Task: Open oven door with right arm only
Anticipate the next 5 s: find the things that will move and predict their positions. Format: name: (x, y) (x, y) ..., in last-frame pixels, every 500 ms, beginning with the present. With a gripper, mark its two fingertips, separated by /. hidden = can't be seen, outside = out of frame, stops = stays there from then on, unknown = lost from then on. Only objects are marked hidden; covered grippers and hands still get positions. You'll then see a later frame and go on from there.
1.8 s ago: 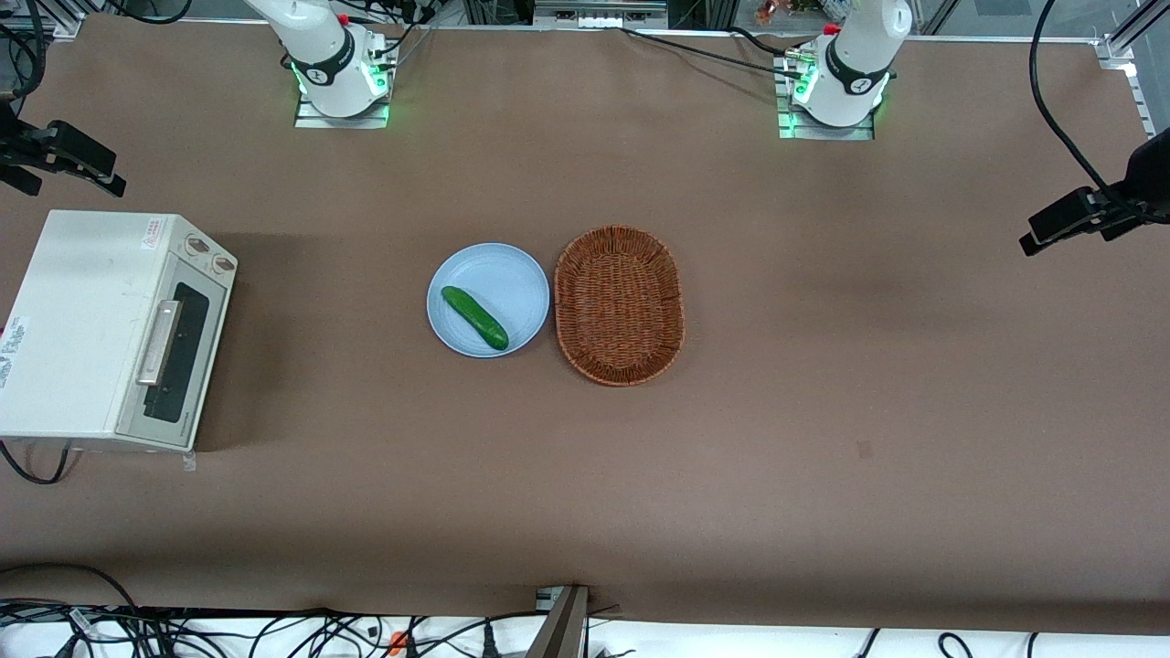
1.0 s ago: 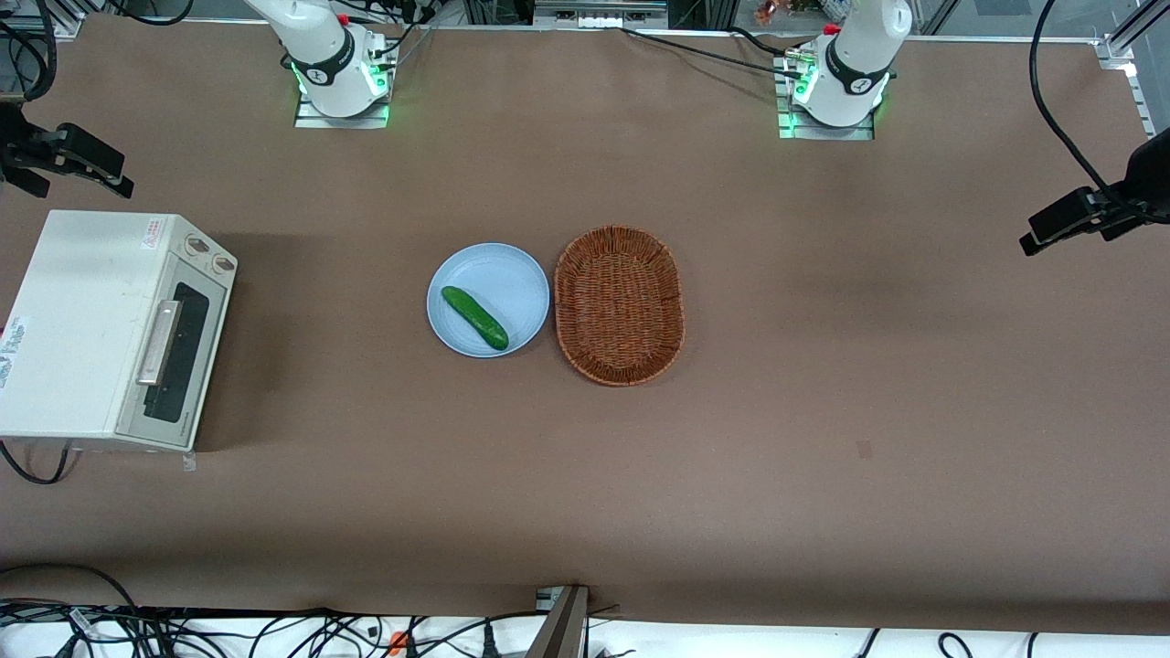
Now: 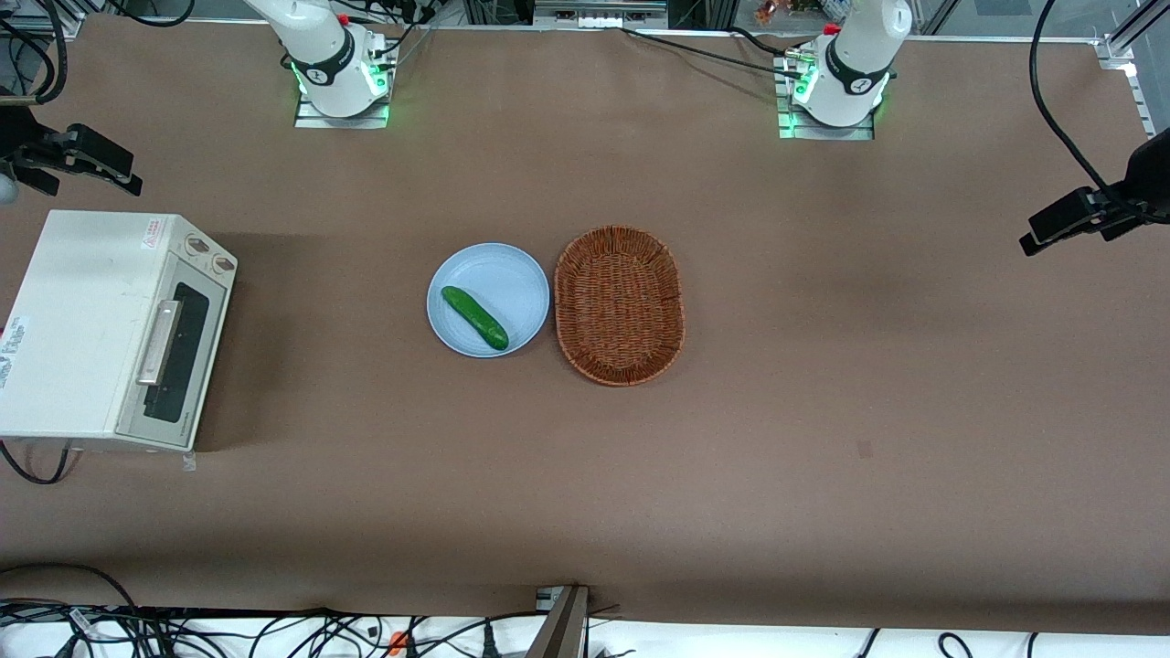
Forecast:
toaster oven door: (175, 355) (175, 355) (175, 355) (175, 355) (175, 355) (175, 355) (175, 355) (175, 355) (178, 354) (187, 353) (200, 354)
gripper: (61, 191)/(137, 191) (70, 190)/(144, 190) (153, 231)/(208, 227) (199, 272)/(213, 271) (200, 298)/(201, 298) (181, 308)/(181, 308) (153, 316)/(153, 316) (160, 321)/(160, 321) (169, 322)/(170, 322) (194, 325)/(195, 325) (223, 331)/(224, 331)

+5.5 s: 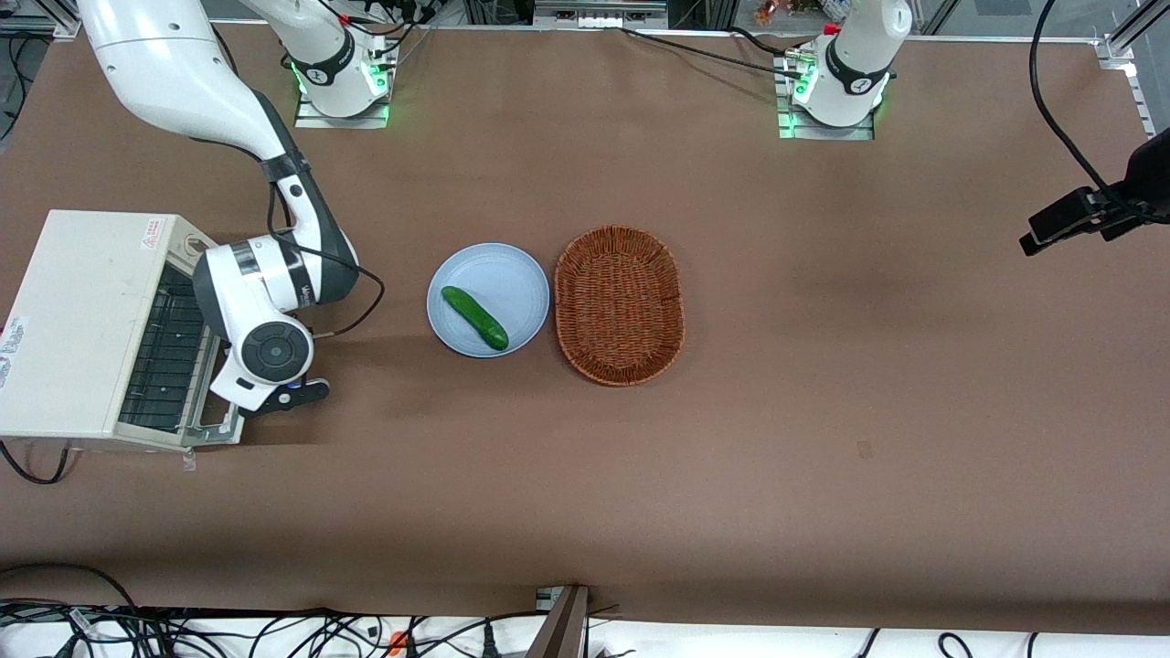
toaster oven door: (221, 356) (239, 361) (247, 366) stops
gripper: (267, 343)/(268, 343) (293, 354)/(294, 353) (304, 358)/(304, 358) (306, 358)/(307, 358) (336, 351)/(336, 351) (311, 360)/(312, 360) (225, 335)/(263, 337) (138, 274)/(203, 280) (56, 205)/(126, 214) (65, 190)/(133, 198) (62, 189)/(130, 197)

